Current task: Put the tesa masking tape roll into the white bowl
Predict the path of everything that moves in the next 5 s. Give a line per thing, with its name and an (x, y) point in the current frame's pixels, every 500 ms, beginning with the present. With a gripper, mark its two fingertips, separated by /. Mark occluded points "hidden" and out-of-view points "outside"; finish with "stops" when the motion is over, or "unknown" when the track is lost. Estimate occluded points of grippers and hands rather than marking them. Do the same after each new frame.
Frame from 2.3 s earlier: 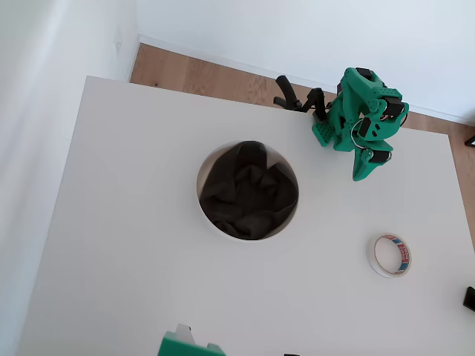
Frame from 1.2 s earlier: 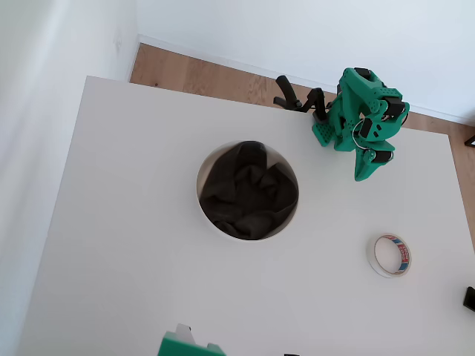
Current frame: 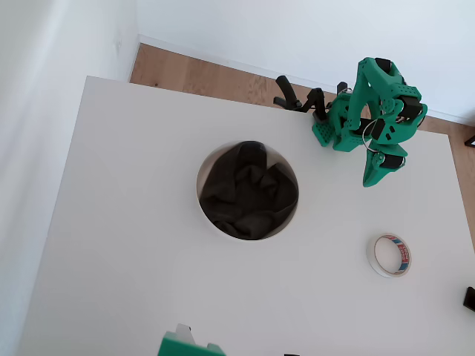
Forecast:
white masking tape roll: (389, 255) (389, 255) (389, 255) (389, 255) (389, 255) (394, 246) (396, 247) (407, 232) (315, 173) (279, 186) (261, 196)
gripper: (364, 188)/(364, 188) (369, 220)/(369, 221) (381, 237)/(383, 244) (391, 234)/(398, 251) (382, 231)/(386, 248) (384, 229)/(385, 232) (383, 233)/(384, 236) (401, 211)/(402, 213) (309, 161)/(309, 162) (284, 178)/(283, 179) (271, 190)/(269, 191)

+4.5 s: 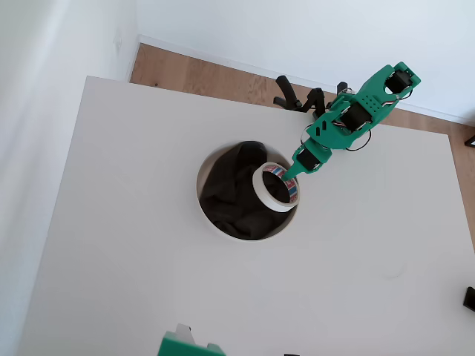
white masking tape roll: (276, 187) (260, 197) (242, 185) (235, 182) (232, 185) (229, 189) stops
gripper: (283, 180)/(282, 181) (269, 189)/(267, 190) (255, 180)/(253, 180) (249, 177)/(246, 178) (251, 178)/(251, 178) (244, 178)/(244, 178) (325, 205)/(325, 205) (391, 181)/(391, 181) (360, 177)/(360, 177) (352, 180)/(352, 180) (351, 179)/(351, 179)

